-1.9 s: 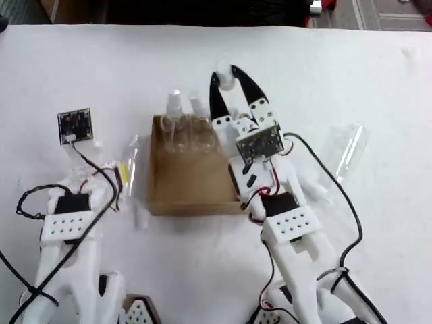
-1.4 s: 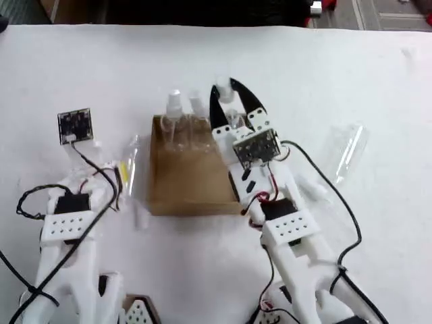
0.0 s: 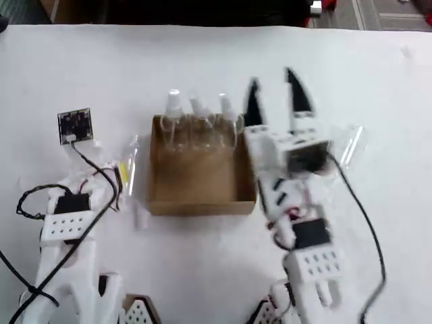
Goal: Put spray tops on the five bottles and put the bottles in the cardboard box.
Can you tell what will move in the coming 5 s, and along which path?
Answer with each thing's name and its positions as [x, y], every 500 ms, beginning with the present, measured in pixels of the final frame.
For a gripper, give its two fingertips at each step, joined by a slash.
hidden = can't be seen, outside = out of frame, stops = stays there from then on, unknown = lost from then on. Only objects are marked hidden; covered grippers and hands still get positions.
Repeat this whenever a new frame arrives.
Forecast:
clear plastic bottle: [127, 169] [127, 169] [127, 169] [127, 169] [127, 169] [127, 169] [127, 169] [125, 169] [120, 170] [107, 178] [93, 185]
left gripper: [100, 182]/[124, 178] [98, 184]/[122, 180] [95, 186]/[119, 182] [74, 180]/[97, 186] [70, 163]/[98, 172] [94, 132]/[124, 135] [113, 132]/[143, 133] [117, 139]/[140, 140] [116, 142]/[132, 144] [103, 133]/[121, 133] [90, 123]/[110, 122]
right gripper: [255, 77]/[287, 67] [280, 118]/[300, 114] [304, 159]/[313, 161] [296, 157]/[302, 157] [292, 156]/[298, 156] stops

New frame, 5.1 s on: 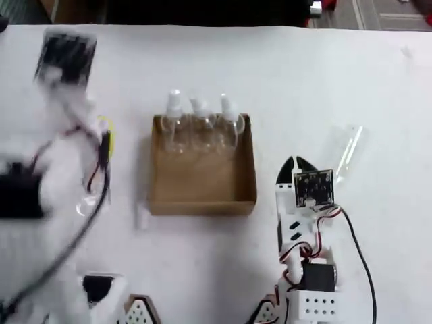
clear plastic bottle: [90, 187] [124, 160] [153, 157] [164, 168] [165, 172] [163, 172] [164, 174] stops
left gripper: [88, 122]/[108, 120] [117, 115]/[131, 117] [157, 121]/[170, 124] [172, 137]/[184, 139] [173, 141]/[184, 143] [167, 140]/[180, 143] [153, 138]/[174, 142] [116, 130]/[147, 131] [80, 122]/[120, 120] [92, 151]/[129, 149] [105, 179]/[138, 179]

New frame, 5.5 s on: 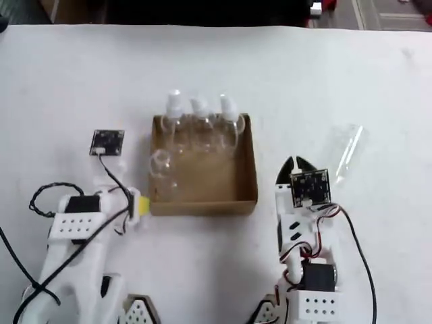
white spray top: [142, 211] [142, 211] [137, 210] [126, 210] [124, 210] [115, 209] hidden hidden hidden hidden [100, 176]
left gripper: [117, 207]/[146, 208] [118, 208]/[147, 209] [98, 209]/[127, 210] [48, 209]/[74, 209] [96, 216]/[123, 220] [109, 215]/[123, 218] [98, 202]/[109, 207] [86, 188]/[96, 194] [62, 187]/[68, 194] [62, 183]/[63, 196] [75, 170]/[72, 190]

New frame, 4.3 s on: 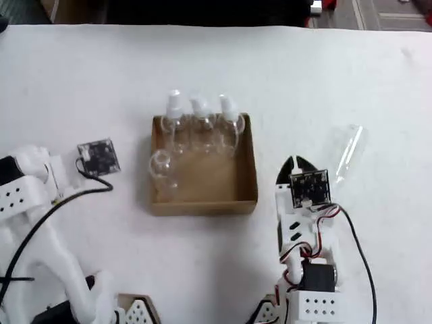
white spray top: hidden [103, 173] [97, 180] [95, 183] [95, 183] [95, 183] [95, 183] [90, 190] [87, 197] stops
left gripper: [52, 192]/[55, 202] [78, 169]/[76, 186] [69, 170]/[66, 195] [53, 173]/[73, 188] [52, 188]/[84, 170] [70, 194]/[91, 171] [74, 191]/[95, 172] [71, 189]/[85, 178] [68, 188]/[77, 183] [70, 190]/[78, 186] [67, 192]/[90, 175]

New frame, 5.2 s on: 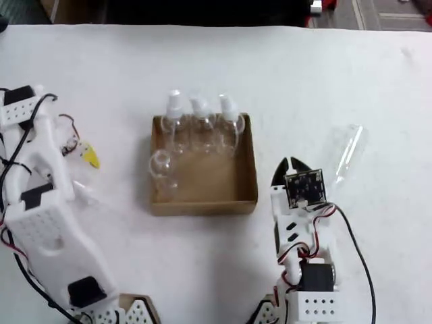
white spray top: [90, 197] [90, 197] [90, 197] [90, 197] hidden hidden hidden [70, 127] [96, 105] [115, 105] [131, 113]
left gripper: [65, 193]/[99, 168] [67, 209]/[89, 187] [72, 205]/[92, 183] [74, 199]/[88, 186] [61, 170]/[73, 163] [40, 125]/[53, 119] [52, 119]/[68, 116] [58, 115]/[81, 115] [86, 90]/[107, 92] [104, 89]/[123, 90] [117, 95]/[135, 95]

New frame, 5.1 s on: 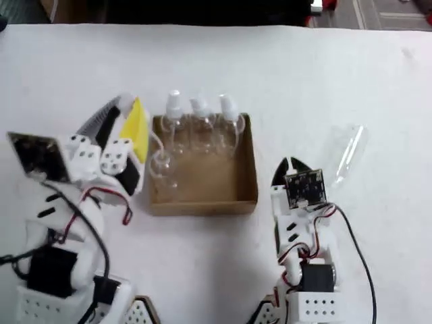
white spray top: [134, 115] [142, 126] [150, 133] [156, 142] [159, 146] stops
left gripper: [120, 96]/[138, 97] [131, 110]/[150, 112] [140, 119]/[158, 120] [142, 131]/[164, 131] [127, 134]/[153, 132] [102, 131]/[131, 125] [82, 128]/[113, 118] [84, 125]/[114, 116] [85, 124]/[115, 115] [85, 124]/[115, 115] [87, 128]/[111, 120]
right gripper: [286, 157]/[291, 157] [286, 157]/[291, 157] [286, 157]/[291, 157] [286, 157]/[291, 157] [286, 157]/[291, 157] [286, 157]/[291, 157] [286, 157]/[291, 157] [286, 157]/[291, 157] [288, 157]/[294, 157] [294, 156]/[301, 156] [294, 156]/[310, 154]

